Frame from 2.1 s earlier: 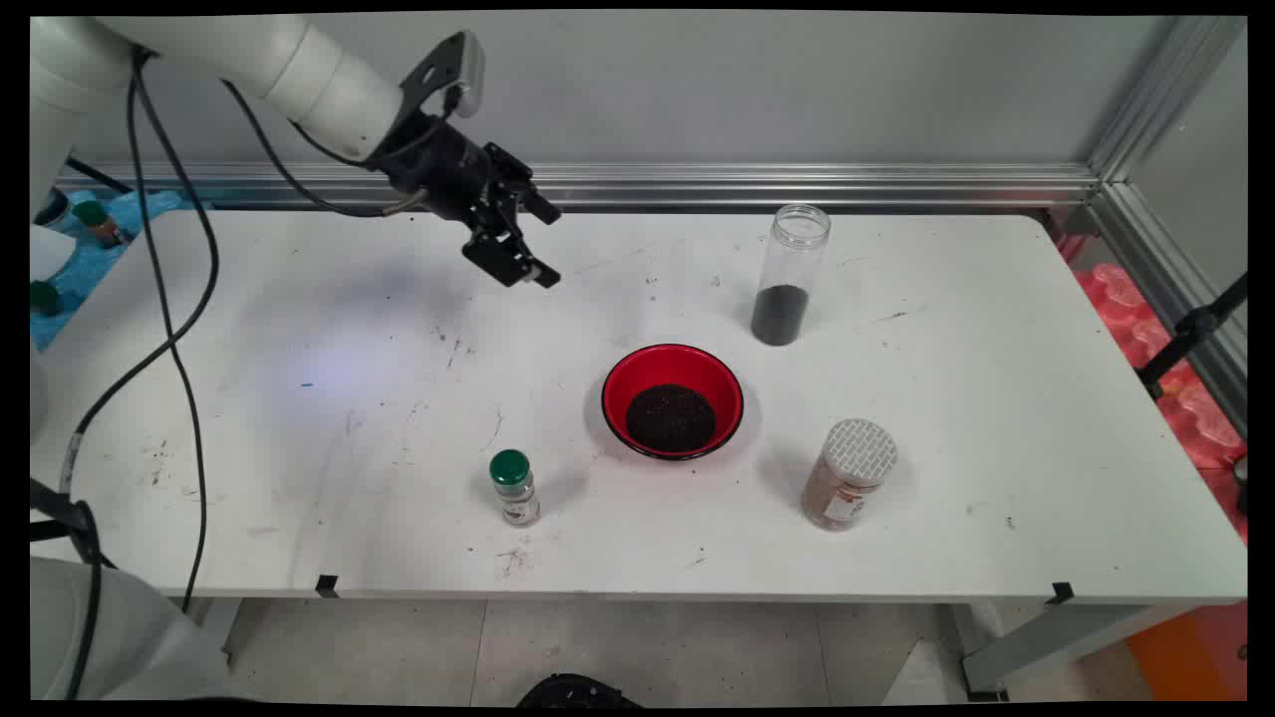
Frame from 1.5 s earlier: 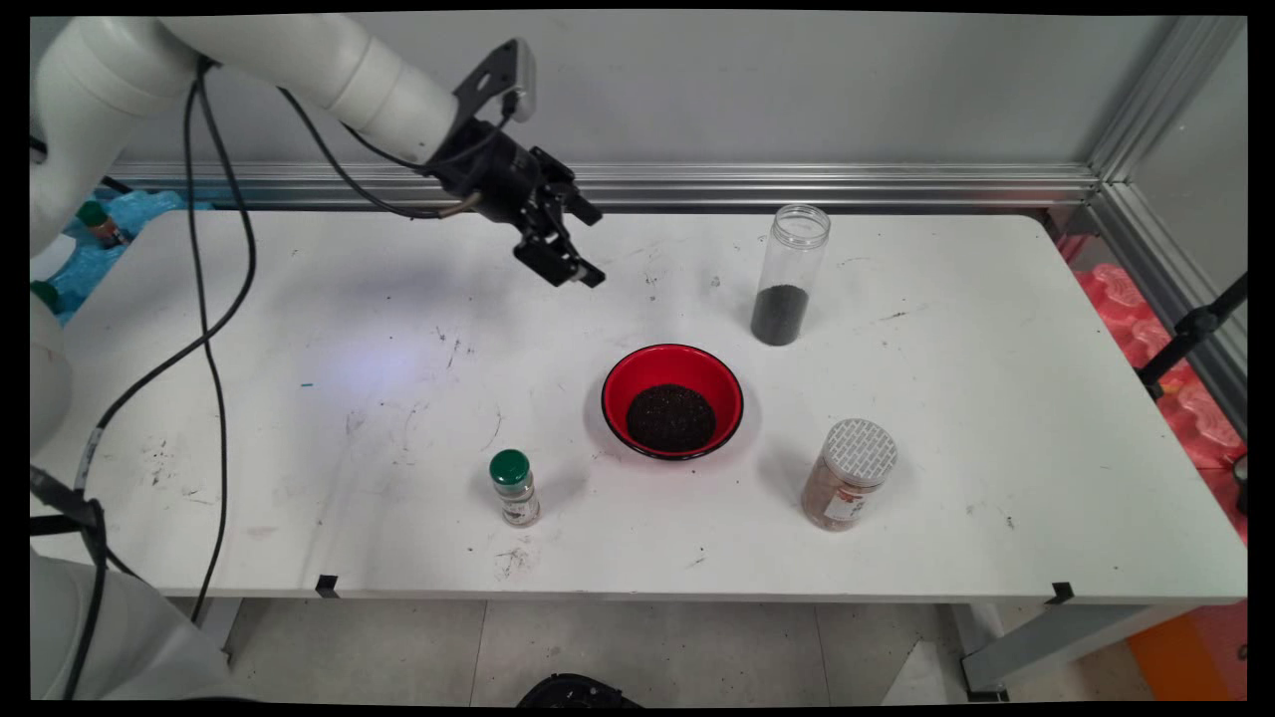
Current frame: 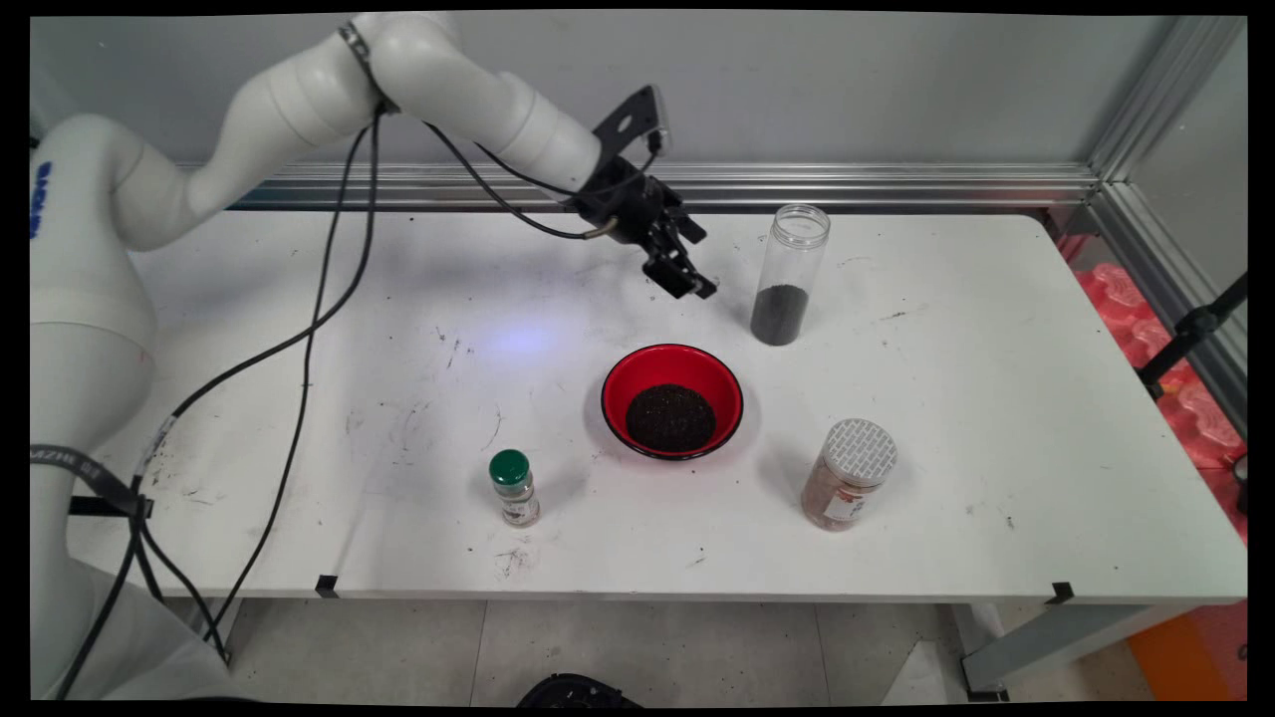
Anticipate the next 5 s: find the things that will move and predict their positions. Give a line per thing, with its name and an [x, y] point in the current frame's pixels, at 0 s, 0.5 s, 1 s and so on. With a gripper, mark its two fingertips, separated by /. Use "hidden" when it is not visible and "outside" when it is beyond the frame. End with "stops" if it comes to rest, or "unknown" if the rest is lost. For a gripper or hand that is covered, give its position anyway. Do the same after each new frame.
clear plastic jar: [789, 275] [789, 275] [790, 274] [790, 273] [791, 273] [792, 273] [793, 273] [794, 268] [795, 259] [792, 238] [780, 218]
black granules: [779, 315] [779, 315] [780, 314] [780, 313] [781, 313] [781, 313] [781, 313] [782, 308] [784, 301] [784, 281] [773, 261]
black robot gripper: [711, 291]/[701, 235] [739, 300]/[727, 246] [756, 306]/[744, 253] [771, 311]/[761, 260] [785, 315]/[775, 266] [791, 317]/[781, 271] [797, 318]/[787, 275] [800, 314]/[790, 272] [801, 305]/[791, 263] [800, 285]/[791, 243] [788, 266]/[782, 223]

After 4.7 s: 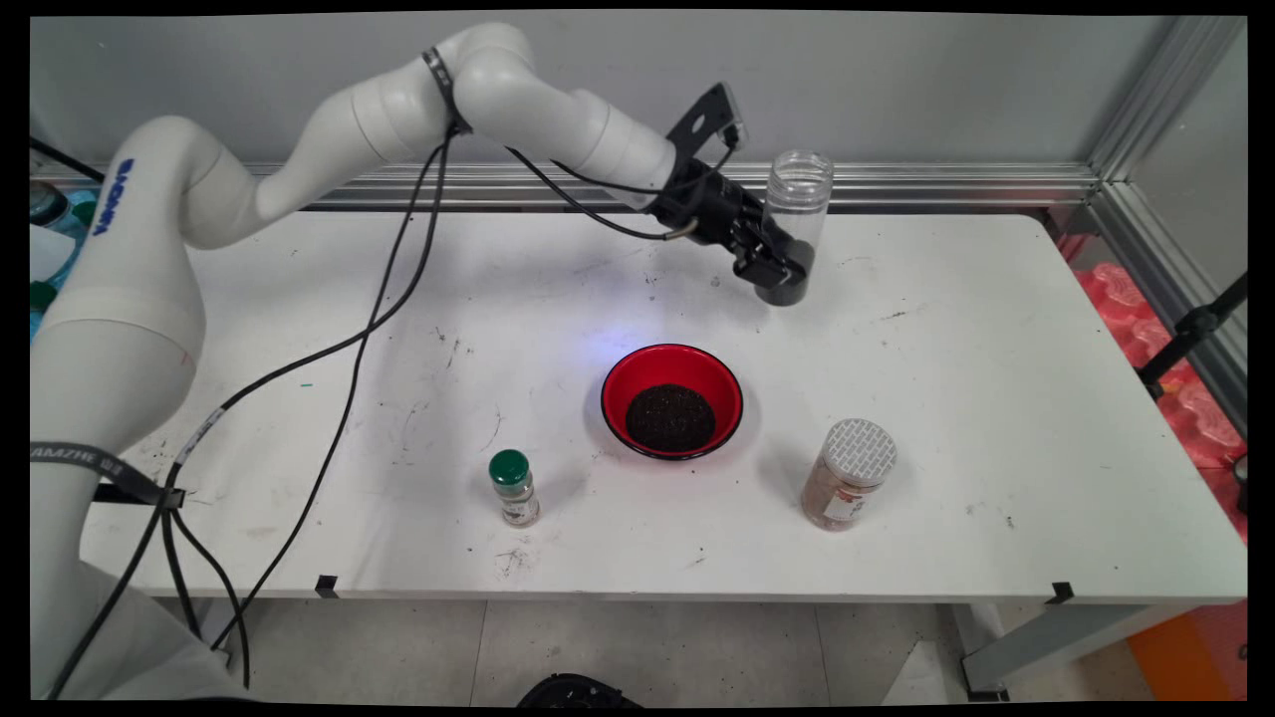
clear plastic jar: [791, 229] [774, 212] [750, 218] [724, 231] [700, 249] [691, 260] [682, 272] [678, 278] [682, 274] [688, 269] [693, 264]
black granules: [783, 273] [768, 255] [744, 248] [719, 246] [700, 252] [694, 258] [687, 264] [686, 263] [695, 253] [704, 246] [708, 246]
black robot gripper: [799, 277]/[791, 235] [782, 260]/[778, 217] [754, 265]/[755, 215] [724, 277]/[732, 218] [700, 293]/[719, 224] [693, 292]/[716, 227] [685, 291]/[713, 231] [684, 284]/[713, 231] [693, 268]/[720, 229] [705, 252]/[729, 229] [716, 239]/[737, 228]

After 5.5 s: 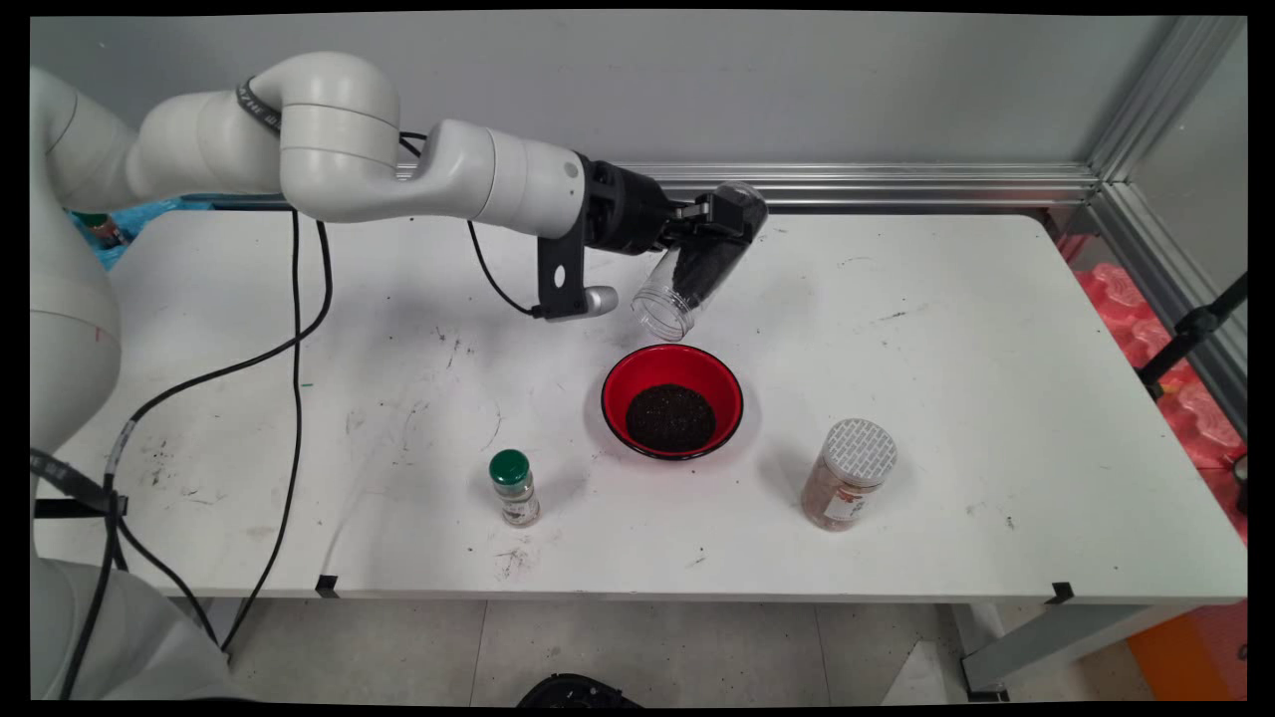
clear plastic jar: [699, 261] [708, 255] [713, 251] [717, 250] [722, 248] [726, 246] [728, 242] [729, 238] stops
black granules: [711, 249] [713, 255] [713, 259] [714, 262] [715, 266] [714, 270] [709, 278] [705, 287] [699, 301] [692, 320] [684, 348]
black robot gripper: [727, 231]/[745, 225] [737, 225]/[751, 223] [743, 221]/[757, 221] [749, 220]/[762, 220] [754, 218]/[767, 220] [760, 216]/[772, 218] [765, 213]/[777, 215] [767, 209]/[779, 211] stops

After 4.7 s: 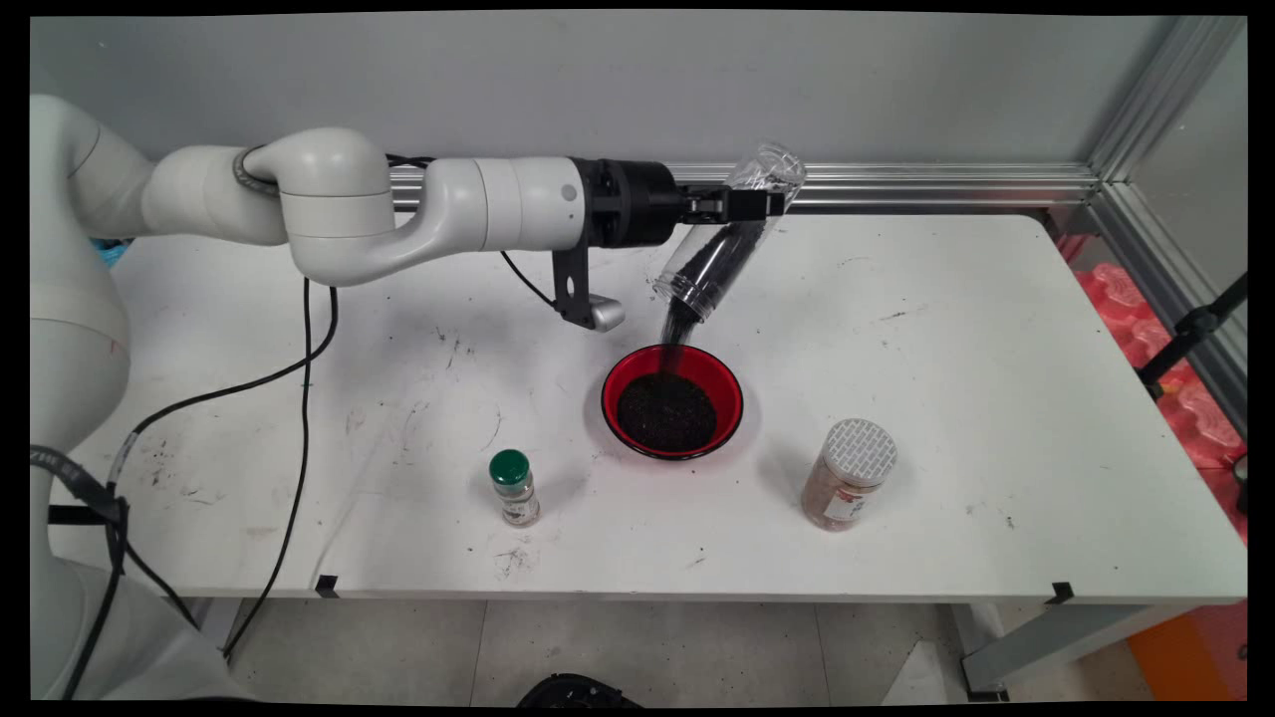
clear plastic jar: [731, 231] [733, 227] [734, 224] [735, 221] [735, 216] [737, 210] [739, 207] [739, 205] [733, 207] [725, 209] [717, 212]
black granules: [689, 331] [680, 362] [675, 377] [671, 390] [669, 399] stops
black robot gripper: [771, 203]/[783, 205] [773, 201]/[787, 203] [774, 197]/[788, 199] [776, 193]/[790, 194] [777, 188]/[791, 188] [779, 183]/[793, 183] [781, 179]/[795, 179] [781, 177]/[794, 177] [775, 177]/[789, 175] [760, 180]/[776, 169] [739, 194]/[764, 170]

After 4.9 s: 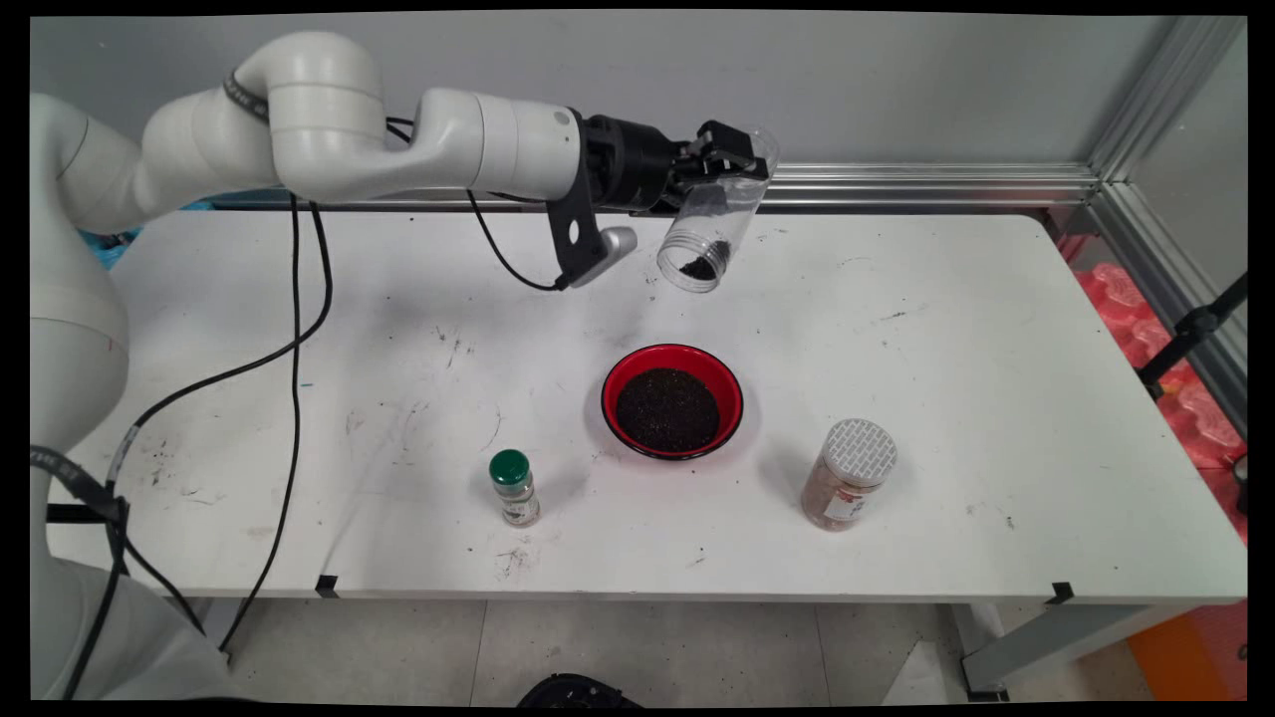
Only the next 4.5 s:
clear plastic jar: [717, 211] [713, 220] [718, 232] [733, 232] [753, 230] [779, 228] [803, 236] [822, 253] [827, 273] [831, 289]
black robot gripper: [741, 191]/[765, 169] [726, 216]/[759, 177] [715, 249]/[759, 193] [728, 264]/[763, 197] [749, 275]/[770, 200] [775, 284]/[782, 210] [799, 298]/[803, 235] [819, 314]/[823, 263] [824, 329]/[823, 283] [829, 341]/[823, 299]

